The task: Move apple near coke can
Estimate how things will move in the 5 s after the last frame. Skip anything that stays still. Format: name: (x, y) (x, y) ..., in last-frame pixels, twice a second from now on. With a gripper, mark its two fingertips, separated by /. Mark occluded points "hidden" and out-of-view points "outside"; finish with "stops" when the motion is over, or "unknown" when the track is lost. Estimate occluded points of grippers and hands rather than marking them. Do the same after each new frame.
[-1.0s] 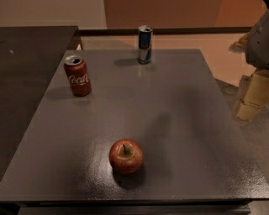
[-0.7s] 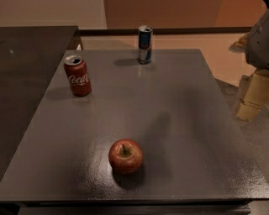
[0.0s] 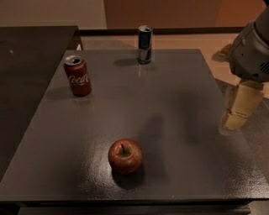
red apple: (126, 156) (126, 156) (126, 156) (126, 156) (126, 156) (124, 154) (119, 144) (111, 130) (100, 109) (103, 98) (103, 92)
robot gripper: (225, 132)/(213, 58) (201, 151)/(184, 76) (175, 169)/(154, 94) (155, 181)/(132, 106) (144, 184)/(122, 115) (134, 176)/(118, 127) (124, 162)/(114, 126) (115, 148)/(108, 113) (102, 126)/(100, 95) (102, 115)/(102, 87) (102, 108)/(102, 82)

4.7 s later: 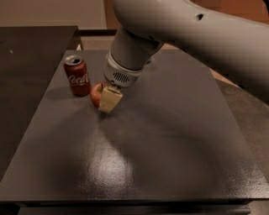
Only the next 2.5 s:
red apple: (103, 95) (103, 91) (102, 89) (100, 89) (99, 89) (98, 90)
robot gripper: (102, 111)/(102, 84) (102, 107)/(102, 81) (100, 104)/(101, 80) (97, 103)/(100, 80) (96, 107)/(98, 77) (94, 112)/(97, 73)

